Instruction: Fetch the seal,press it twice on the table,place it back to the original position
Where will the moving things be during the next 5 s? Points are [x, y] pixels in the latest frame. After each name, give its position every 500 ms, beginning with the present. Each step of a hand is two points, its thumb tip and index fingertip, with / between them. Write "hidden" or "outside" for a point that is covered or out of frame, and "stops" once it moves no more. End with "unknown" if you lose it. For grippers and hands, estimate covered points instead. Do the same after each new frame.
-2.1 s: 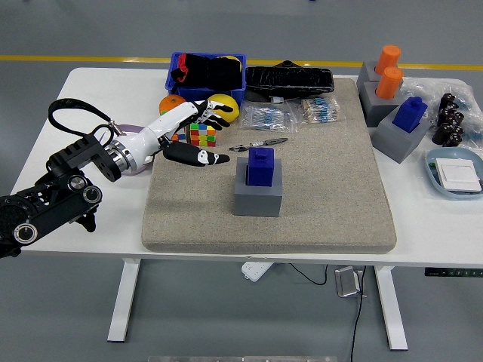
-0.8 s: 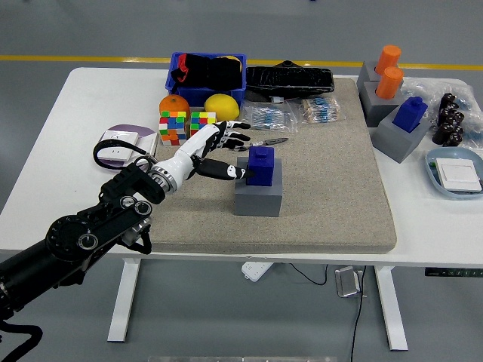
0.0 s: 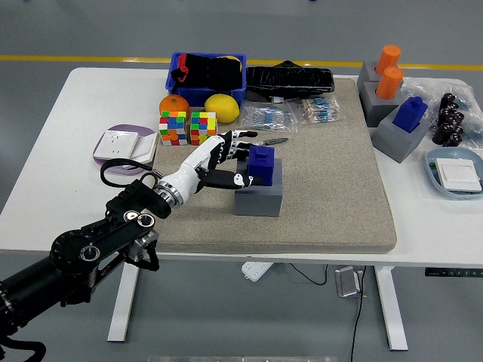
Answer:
blue square seal: [261, 167] [261, 169] [261, 168] [261, 165] [253, 151] [218, 126] [185, 148] [174, 168] [186, 165] [221, 148] [260, 157]
white and black robot hand: [263, 181]/[257, 134] [268, 180]/[263, 135] [269, 173]/[264, 133] [269, 168]/[264, 135] [261, 153]/[256, 126] [226, 127]/[219, 100] [195, 148]/[185, 124] [184, 167]/[172, 146] [194, 165]/[182, 143] [228, 149]/[219, 123] [268, 160]/[263, 131]

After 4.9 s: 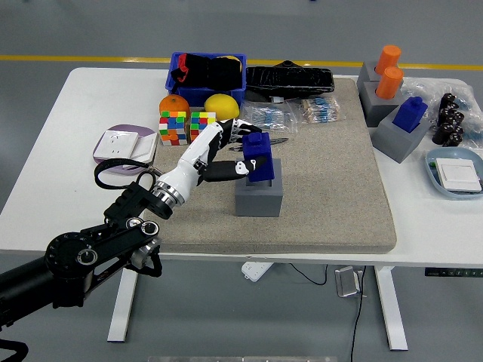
blue square seal: [258, 157] [268, 160] [264, 164] [262, 166] [263, 164] [260, 163] [259, 164] [260, 167] stops
white and black robot hand: [266, 159]/[261, 130] [276, 163]/[272, 135] [272, 167]/[269, 139] [270, 170]/[267, 142] [271, 169]/[268, 140] [268, 167]/[266, 139] [267, 169]/[266, 141] [268, 171]/[266, 143] [266, 177]/[265, 144] [265, 179]/[265, 136] [264, 163]/[255, 123]

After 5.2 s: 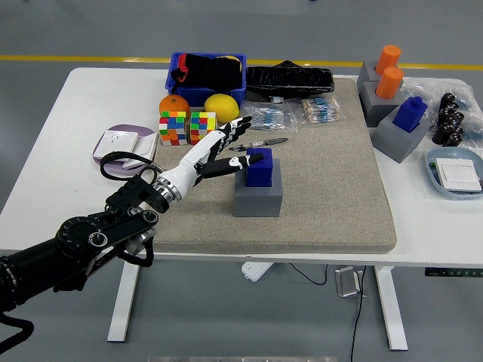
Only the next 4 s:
white and black robot hand: [263, 156]/[251, 118] [220, 124]/[196, 94] [158, 102]/[135, 75] [134, 94]/[109, 66] [130, 85]/[104, 56] [131, 84]/[105, 54] [133, 83]/[106, 52] [135, 81]/[108, 49] [138, 81]/[111, 48]

